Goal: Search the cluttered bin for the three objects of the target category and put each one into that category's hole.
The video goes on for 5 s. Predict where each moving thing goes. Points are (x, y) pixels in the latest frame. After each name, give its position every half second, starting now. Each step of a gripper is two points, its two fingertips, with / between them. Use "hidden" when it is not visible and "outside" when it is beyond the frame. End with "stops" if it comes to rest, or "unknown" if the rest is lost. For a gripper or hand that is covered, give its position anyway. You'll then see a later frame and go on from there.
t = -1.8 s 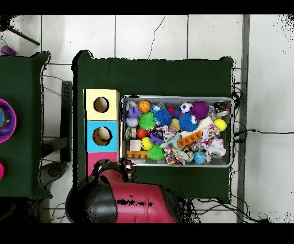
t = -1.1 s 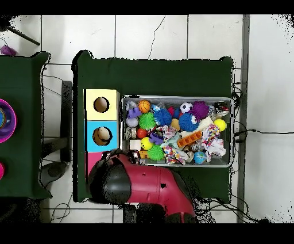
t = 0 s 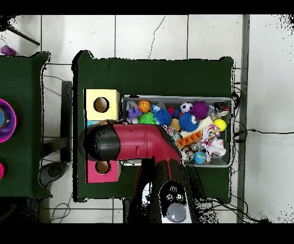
gripper: (111, 125)/(122, 124) (124, 121)/(134, 119) (150, 118)/(160, 119) (161, 125)/(172, 125) (155, 130)/(165, 130) (150, 142)/(160, 141) (147, 138)/(156, 137) (143, 129)/(153, 127) (152, 124)/(161, 123) (166, 133)/(176, 133) (161, 144)/(171, 143)

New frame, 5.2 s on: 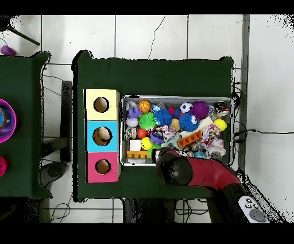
gripper: (159, 147)/(169, 147) (157, 157)/(167, 156) (156, 156)/(165, 155) (159, 147)/(168, 147) (161, 144)/(170, 143) (161, 144)/(170, 143) (161, 144)/(170, 143) (164, 138)/(173, 137) (165, 130)/(174, 129) (166, 127)/(170, 127) (167, 124)/(167, 124)

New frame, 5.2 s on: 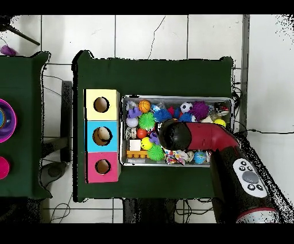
crumpled colorful dotted paper: hidden hidden (153, 126) (137, 138) (127, 149) (122, 155) (111, 160) (100, 163) hidden hidden hidden
gripper: (167, 123)/(167, 123) (163, 125)/(163, 125) (150, 127)/(150, 127) (133, 138)/(133, 138) (123, 151)/(123, 151) (120, 156)/(120, 156) (108, 160)/(108, 160) (96, 164)/(96, 164) (98, 163)/(98, 163) (98, 151)/(98, 151) (94, 148)/(94, 148)

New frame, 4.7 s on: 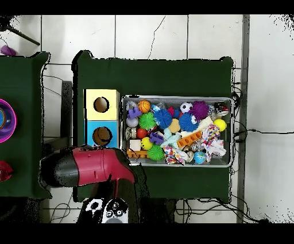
gripper: (97, 147)/(97, 147) (92, 152)/(92, 152) (89, 148)/(89, 148) (89, 137)/(89, 137) (89, 126)/(89, 126) (87, 113)/(87, 113) (85, 106)/(85, 106) (90, 99)/(90, 99) (98, 90)/(98, 90) (101, 87)/(101, 87) (101, 91)/(101, 91)

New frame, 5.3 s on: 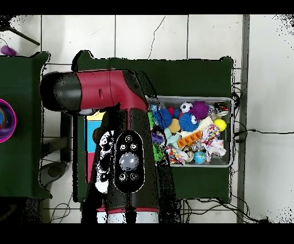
gripper: (102, 93)/(102, 93) (102, 94)/(102, 94) (100, 96)/(100, 96) (97, 96)/(97, 96) (98, 95)/(98, 95) (100, 99)/(100, 99) (101, 104)/(101, 104) (102, 106)/(102, 106) (103, 106)/(103, 106) (104, 107)/(104, 107) (97, 107)/(107, 106)

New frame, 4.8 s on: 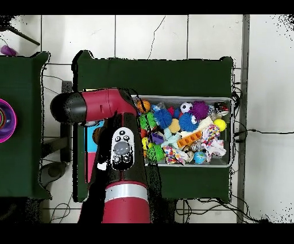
gripper: (97, 107)/(107, 106) (97, 106)/(106, 105) (96, 108)/(105, 107) (90, 113)/(101, 112) (87, 111)/(98, 109) (93, 110)/(93, 110) (93, 110)/(93, 110) (93, 109)/(93, 109) (99, 105)/(99, 105) (103, 100)/(103, 100) (104, 101)/(104, 101)

